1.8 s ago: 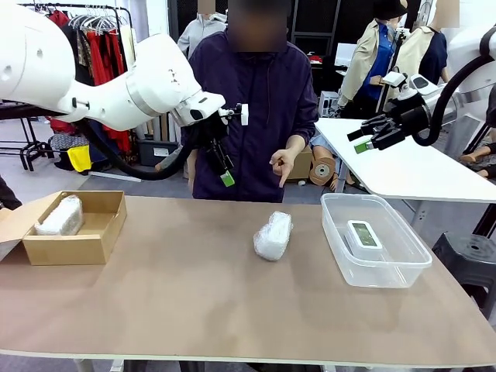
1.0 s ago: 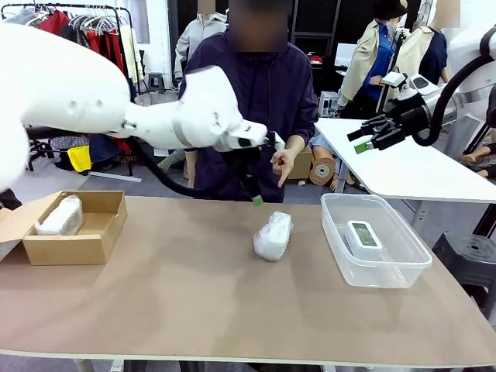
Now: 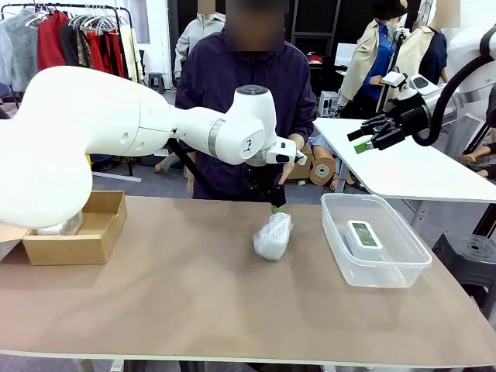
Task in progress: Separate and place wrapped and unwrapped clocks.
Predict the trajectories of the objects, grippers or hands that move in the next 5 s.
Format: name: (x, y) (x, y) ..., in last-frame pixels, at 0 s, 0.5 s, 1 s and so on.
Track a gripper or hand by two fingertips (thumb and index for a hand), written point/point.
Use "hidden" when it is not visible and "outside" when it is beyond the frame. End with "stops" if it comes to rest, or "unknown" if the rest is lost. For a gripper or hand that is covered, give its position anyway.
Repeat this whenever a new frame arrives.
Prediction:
bubble-wrapped clock: (273, 236) (273, 236) (273, 236) (273, 236) (273, 237) (272, 237) (271, 235) (267, 225) (259, 201) (245, 177) (242, 152)
hand on the left: (194, 192)/(191, 199) (193, 193)/(191, 200) (194, 193)/(191, 200) (194, 193)/(191, 200) outside outside outside outside (194, 190)/(193, 197) (198, 176)/(196, 183) outside
robot's left gripper: (276, 211)/(258, 195) (275, 212)/(257, 196) (282, 217)/(258, 204) (288, 228)/(262, 217) (291, 241)/(265, 229) (292, 237)/(266, 227) (287, 242)/(267, 232) (283, 235)/(269, 227) (275, 204)/(262, 195) (259, 186)/(247, 177) (254, 159)/(241, 150)

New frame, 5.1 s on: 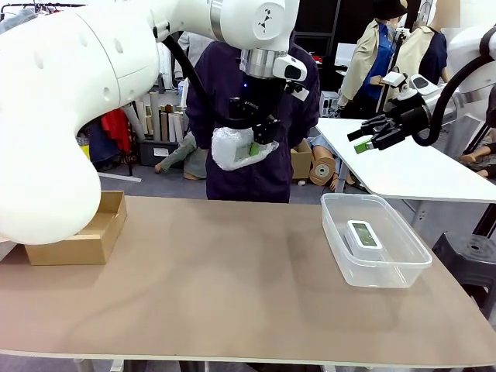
bubble-wrapped clock: (242, 147) (243, 147) (244, 148) (244, 148) (244, 148) (239, 150) (195, 120) (155, 128) (116, 135) (97, 141) (92, 147)
robot's left gripper: (254, 156)/(242, 147) (256, 153)/(243, 144) (256, 154)/(243, 144) (256, 154)/(243, 144) (256, 154)/(243, 144) (253, 156)/(240, 146) (208, 132)/(193, 124) (171, 101)/(155, 95) (124, 127)/(106, 119) (122, 144)/(103, 136) (121, 143)/(102, 135)

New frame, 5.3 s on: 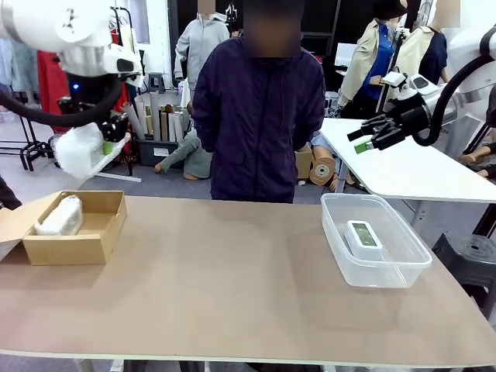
bubble-wrapped clock: (88, 150) (73, 170) (74, 182) (77, 193) (79, 203) (82, 212) (86, 215) (90, 218) (93, 220) stops
robot's left gripper: (110, 151)/(91, 144) (91, 169)/(72, 164) (89, 180)/(71, 178) (99, 186)/(81, 185) (97, 195)/(79, 194) (95, 211)/(78, 210) (101, 221)/(84, 219) (102, 222)/(83, 220) (108, 212)/(77, 210) (110, 199)/(79, 196) (112, 198)/(81, 194)

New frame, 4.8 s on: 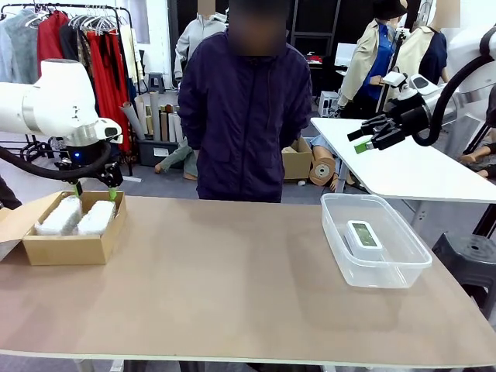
robot's left gripper: (112, 197)/(81, 194) (112, 198)/(81, 195) (117, 191)/(97, 182) (126, 160)/(123, 151) (131, 144)/(139, 134) (131, 137)/(141, 123) stops

